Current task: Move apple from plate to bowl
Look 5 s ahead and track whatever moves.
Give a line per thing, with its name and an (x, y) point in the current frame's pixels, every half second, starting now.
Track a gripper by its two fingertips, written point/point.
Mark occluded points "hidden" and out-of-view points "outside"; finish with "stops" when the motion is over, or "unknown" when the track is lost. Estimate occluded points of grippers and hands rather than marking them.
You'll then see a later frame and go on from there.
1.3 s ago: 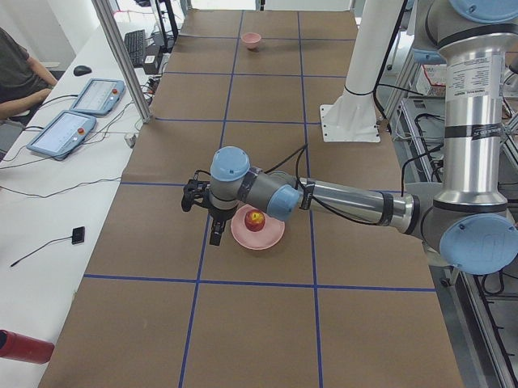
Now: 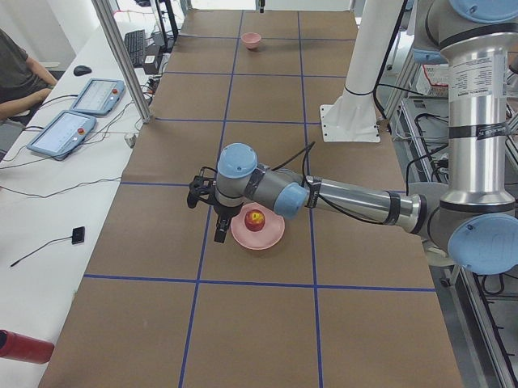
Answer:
robot's left gripper: (219, 239)/(226, 213) (219, 239)/(226, 214) (219, 239)/(226, 213) (219, 238)/(226, 213) (221, 238)/(228, 213) (225, 235)/(231, 210) (226, 231)/(233, 206) stops
robot's right gripper: (262, 13)/(260, 7) (262, 14)/(260, 7) (262, 14)/(260, 8) (263, 14)/(261, 8) (262, 15)/(261, 9) (256, 21)/(255, 14) (253, 31)/(252, 24) (253, 38)/(253, 31) (253, 39)/(252, 33) (253, 39)/(253, 37) (253, 38)/(253, 38)

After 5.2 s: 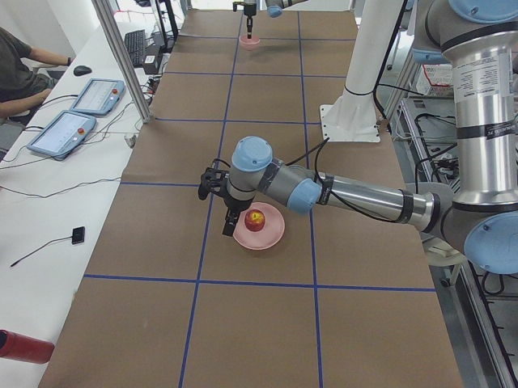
small pink bowl: (249, 41) (235, 68) (221, 95) (220, 109) (221, 112) stops
robot's left gripper: (227, 232)/(235, 207) (228, 234)/(236, 209) (229, 234)/(237, 209) (229, 232)/(237, 207) (232, 230)/(240, 206) (237, 225)/(245, 203) (239, 222)/(246, 201) (245, 223)/(252, 204) (247, 227)/(252, 208) (250, 224)/(254, 205) (252, 228)/(256, 210)
robot's right gripper: (250, 39)/(250, 39) (238, 69)/(238, 69) (225, 93)/(226, 93) (226, 106)/(227, 106) (227, 109)/(229, 106) (224, 99)/(227, 95) (229, 74)/(232, 71) (245, 39)/(247, 34) (251, 32)/(253, 26) stops

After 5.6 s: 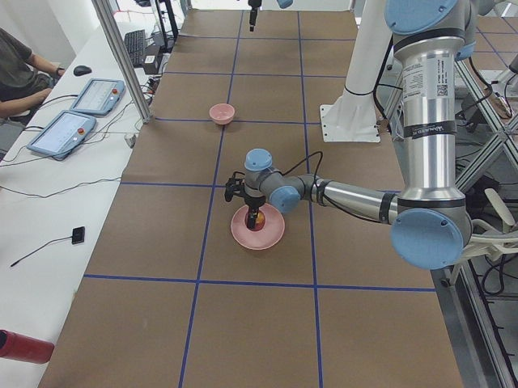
red and yellow apple: (255, 220) (256, 219) (257, 218) (257, 214) (252, 189) (241, 155) (227, 117) (220, 101) (221, 105) (223, 110) (222, 111)
robot's left gripper: (251, 228)/(255, 209) (253, 227)/(257, 208) (253, 227)/(257, 208) (256, 224)/(259, 208) (253, 205)/(257, 189) (238, 142)/(241, 129) (224, 112)/(227, 101) (217, 105)/(220, 95) (219, 111)/(221, 101) (221, 114)/(223, 104) (221, 116)/(223, 104)

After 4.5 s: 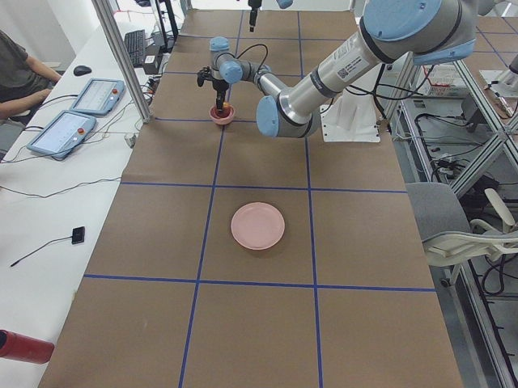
robot's left gripper: (221, 114)/(223, 104) (221, 115)/(223, 104) (222, 112)/(225, 100) (227, 129)/(233, 114) (220, 180)/(230, 162) (223, 218)/(235, 197) (222, 221)/(234, 199) (221, 212)/(233, 190) stops
robot's right gripper: (252, 33)/(254, 27) (252, 33)/(254, 27) (252, 33)/(253, 27) (251, 33)/(253, 27) (250, 33)/(252, 27) (248, 21)/(249, 15) stops

